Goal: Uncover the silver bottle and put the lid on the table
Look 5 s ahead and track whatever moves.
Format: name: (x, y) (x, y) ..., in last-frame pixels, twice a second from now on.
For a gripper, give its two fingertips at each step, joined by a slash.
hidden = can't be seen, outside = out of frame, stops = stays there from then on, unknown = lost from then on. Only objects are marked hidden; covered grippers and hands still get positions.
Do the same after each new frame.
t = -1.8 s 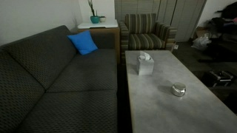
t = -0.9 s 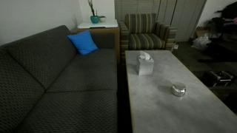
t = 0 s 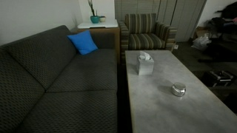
gripper: outside outside outside outside outside outside outside/(231, 44) (232, 49)/(221, 48) (203, 61)/(191, 62) (197, 56)/(185, 59) (189, 65)/(176, 69)

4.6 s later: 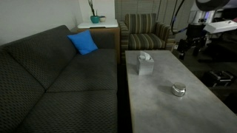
gripper: (193, 56)/(181, 59) (190, 67)/(177, 71) (190, 77)/(177, 79) (188, 79)/(175, 80) (184, 83)/(172, 84) (186, 81)/(174, 83) (186, 85)/(174, 86) (187, 86)/(175, 88) (186, 87)/(174, 89) stops

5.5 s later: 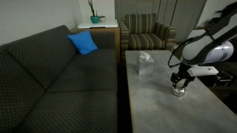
round silver lid: (179, 87) (180, 87) (180, 87) (178, 86) (176, 85) (172, 85) (166, 89) (164, 93) (169, 96) (174, 100) (176, 101)
gripper: (184, 86)/(174, 87) (184, 86)/(175, 87) (184, 86)/(175, 87) (183, 84)/(175, 86) (181, 82)/(172, 84) (175, 82)/(167, 84) (165, 84)/(158, 86) (167, 94)/(161, 97) (178, 100)/(171, 103) (180, 101)/(172, 102) (179, 98)/(171, 99)

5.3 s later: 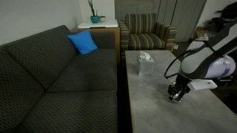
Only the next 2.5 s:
gripper: (179, 98)/(171, 99) (180, 98)/(171, 100) (181, 97)/(170, 99) (181, 98)/(169, 100) (182, 96)/(169, 98) (180, 90)/(168, 92)

